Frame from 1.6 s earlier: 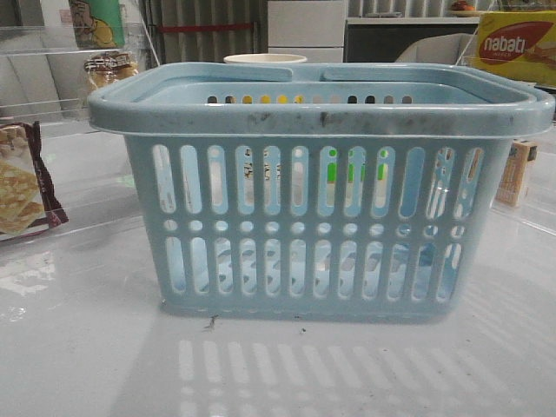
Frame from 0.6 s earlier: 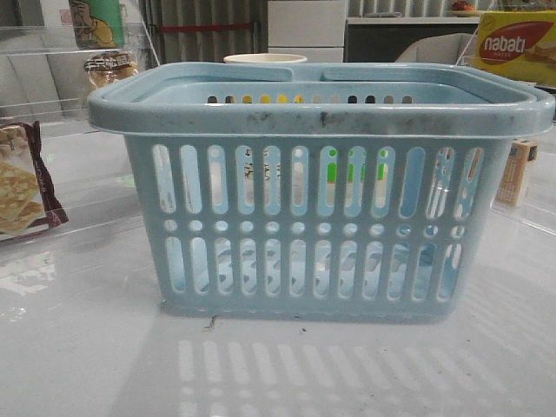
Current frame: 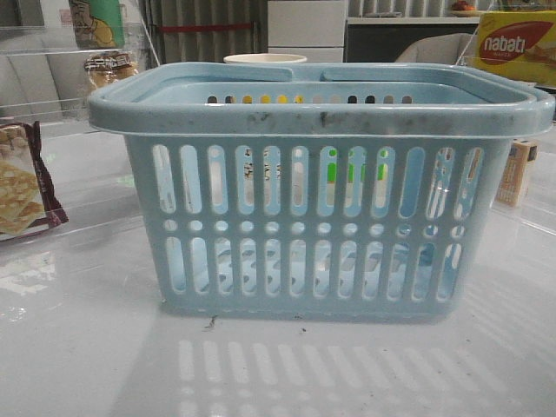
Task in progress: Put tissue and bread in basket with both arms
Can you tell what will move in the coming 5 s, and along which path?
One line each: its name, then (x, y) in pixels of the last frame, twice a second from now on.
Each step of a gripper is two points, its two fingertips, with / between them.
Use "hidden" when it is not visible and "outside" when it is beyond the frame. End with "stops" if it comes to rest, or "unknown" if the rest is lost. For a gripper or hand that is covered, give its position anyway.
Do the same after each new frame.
black tissue pack: hidden hidden hidden hidden hidden hidden hidden hidden (429, 41) (408, 228) (407, 268)

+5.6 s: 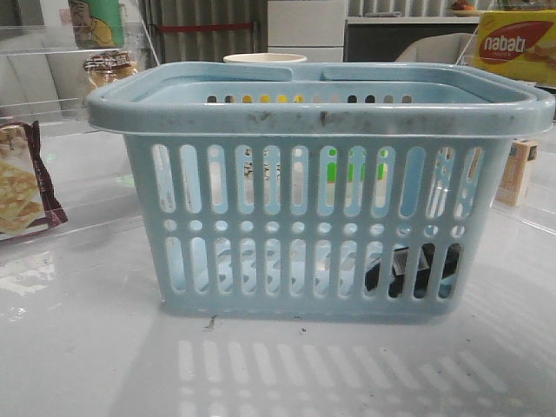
bread in clear wrapper: (111, 75) (111, 75) (111, 75) (111, 75) (111, 75) (110, 27) (186, 16) (254, 77) (261, 182) (265, 236) (265, 236)
left gripper: outside outside (93, 34)/(8, 22) (120, 64)/(50, 66) (120, 79)/(83, 85) outside outside outside outside outside outside

